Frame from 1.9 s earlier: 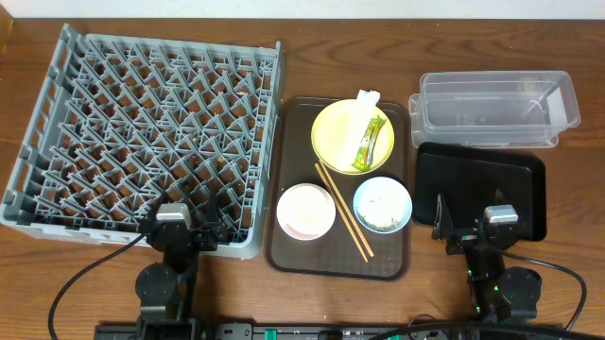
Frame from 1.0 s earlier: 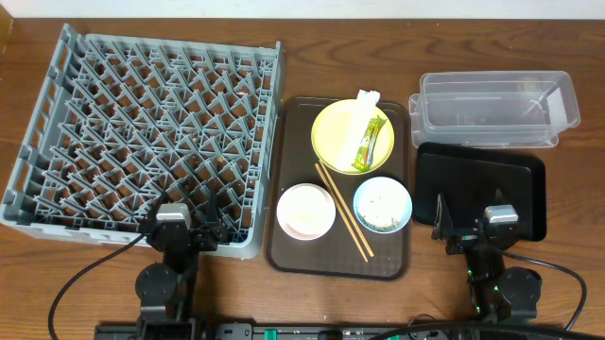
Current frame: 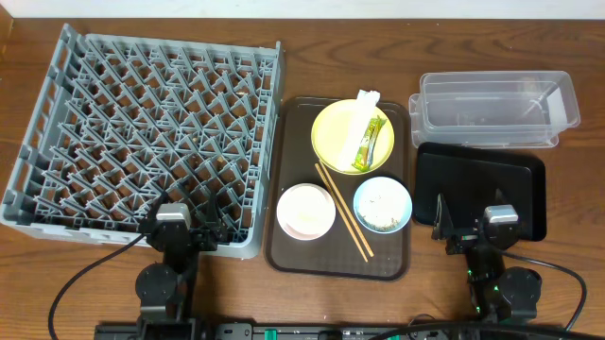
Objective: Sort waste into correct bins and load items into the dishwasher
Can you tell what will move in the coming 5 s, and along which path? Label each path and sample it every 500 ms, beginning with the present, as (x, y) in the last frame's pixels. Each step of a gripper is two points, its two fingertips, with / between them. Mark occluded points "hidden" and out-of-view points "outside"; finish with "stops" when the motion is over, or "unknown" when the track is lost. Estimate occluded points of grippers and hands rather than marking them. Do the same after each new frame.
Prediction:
white napkin: (357, 129) (357, 129) (357, 129) (357, 129) (357, 129) (357, 129) (357, 129) (357, 129) (362, 111) (442, 76) (459, 103)
robot's right gripper: (441, 195)/(494, 191) (441, 195)/(494, 191) (443, 194)/(495, 192) (449, 191)/(499, 194) (444, 157)/(494, 161) (420, 133)/(460, 130) (364, 100)/(403, 92) (339, 134)/(368, 132) (352, 138)/(352, 138) (441, 96)/(442, 96) (403, 82)/(431, 93)

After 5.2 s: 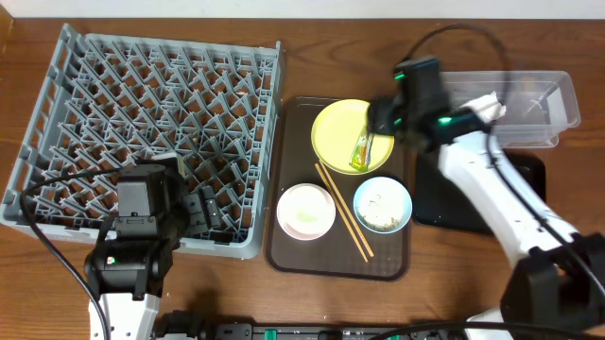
green and yellow wrapper: (366, 143) (366, 143) (386, 102) (463, 112) (465, 102) stops
robot's right gripper: (365, 118)/(393, 121) (357, 152)/(369, 154) (384, 123)/(384, 123) (451, 78)/(469, 93) (370, 161)/(396, 159) (349, 215)/(368, 209) (347, 214)/(362, 208) (350, 215)/(361, 210) (350, 217)/(356, 214) (356, 213)/(356, 213) (390, 162)/(390, 162)

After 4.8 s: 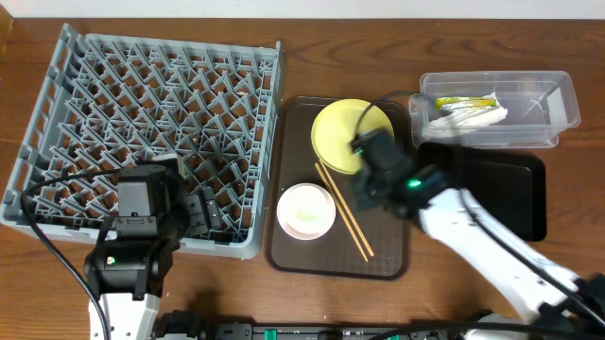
light blue bowl: hidden (437, 164) (442, 168) (450, 167) (483, 172) (474, 175) (466, 171) (432, 153) (378, 128) (363, 133) hidden
rice and food scraps: hidden (441, 173) (454, 184) (457, 190) (464, 186) (469, 187) stops
robot's right gripper: (364, 178)/(364, 178) (417, 153)/(417, 153) (440, 152)/(440, 152) (457, 151)/(457, 151) (500, 154)/(500, 154) (493, 155)/(493, 155) (469, 156)/(469, 156) (422, 135)/(422, 135) (348, 136)/(348, 136) (338, 148)/(340, 147) (321, 160)/(344, 149)

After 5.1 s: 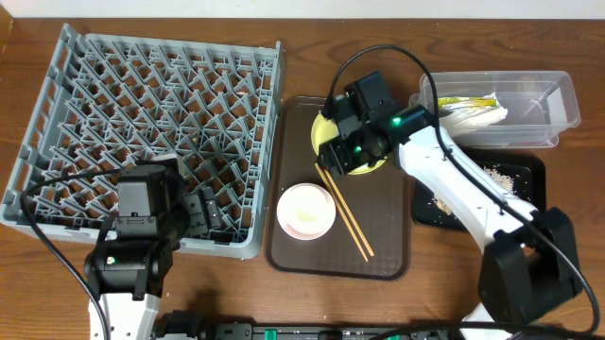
white cup: (307, 210) (310, 206) (313, 188) (308, 146) (290, 140) (277, 156) (274, 160) (275, 158) (272, 153) (240, 149) (188, 165)
robot's left gripper: (166, 203)/(211, 197) (166, 203)/(211, 197) (166, 203)/(211, 197) (194, 172)/(235, 169) (252, 134)/(278, 153) (270, 142)/(285, 169) (272, 144)/(285, 172) (273, 146)/(284, 172) (270, 144)/(283, 167) (228, 144)/(254, 149) (149, 184)/(183, 171)
robot's right gripper: (319, 167)/(342, 157) (315, 209)/(330, 201) (324, 198)/(324, 198) (330, 130)/(330, 130) (299, 130)/(299, 130) (279, 154)/(279, 154) (280, 153)/(280, 153) (280, 152)/(280, 152) (281, 151)/(282, 149) (331, 130)/(341, 130) (377, 132)/(397, 130)

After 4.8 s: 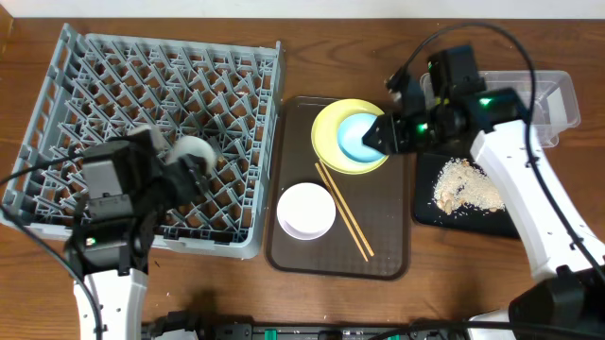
white cup: (192, 157) (180, 182) (179, 187) stops
pale pink bowl: (305, 212) (305, 212) (305, 212) (305, 212) (305, 212) (304, 208) (302, 202) hidden (213, 104) (199, 114) (184, 126)
robot's left gripper: (170, 173)/(202, 163) (152, 197)/(184, 183) (152, 199)/(194, 181) (192, 175)/(240, 170) (292, 184)/(332, 201) (321, 211)/(337, 220) (332, 206)/(333, 207) (280, 129)/(282, 129) (219, 98)/(220, 98) (200, 102)/(202, 99) (150, 124)/(161, 107)
robot's right gripper: (365, 140)/(383, 139) (382, 132)/(404, 128) (380, 137)/(408, 132) (417, 123)/(453, 127) (425, 124)/(464, 130) (426, 125)/(464, 131) (426, 126)/(464, 132) stops

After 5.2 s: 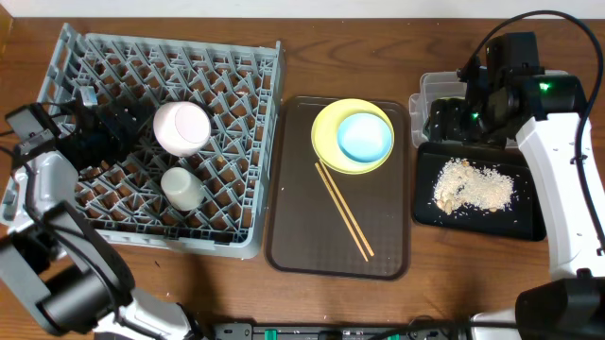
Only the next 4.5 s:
light blue bowl: (364, 137) (364, 137) (364, 137) (363, 138) (352, 138) (335, 141) (298, 108) (261, 76) (243, 71) (236, 83)
robot's left gripper: (142, 127)/(155, 108) (182, 117)/(219, 108) (279, 85)/(322, 97) (357, 139)/(387, 163) (349, 157)/(359, 166) (351, 160)/(354, 162) (349, 133)/(350, 134) (280, 72)/(282, 72) (238, 56)/(238, 56) (234, 68)/(235, 67)
robot's right gripper: (425, 130)/(465, 136) (434, 129)/(479, 137) (479, 137)/(525, 156) (487, 138)/(533, 160) stops

